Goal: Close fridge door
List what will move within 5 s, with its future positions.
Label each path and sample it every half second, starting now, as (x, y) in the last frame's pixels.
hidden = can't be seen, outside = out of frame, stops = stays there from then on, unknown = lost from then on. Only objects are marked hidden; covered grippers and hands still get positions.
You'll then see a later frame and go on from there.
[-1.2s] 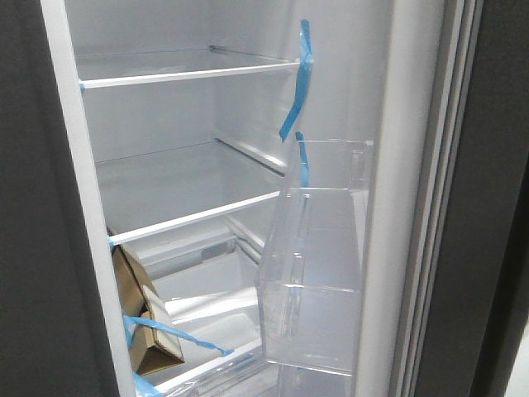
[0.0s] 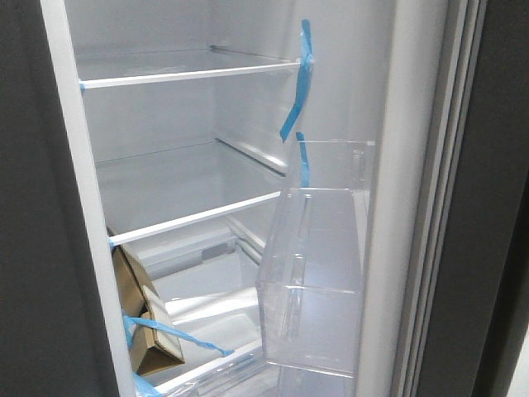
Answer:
dark gray fridge door: (421, 205) (422, 205) (422, 205) (339, 200) (278, 190) (246, 190) (220, 190) stops

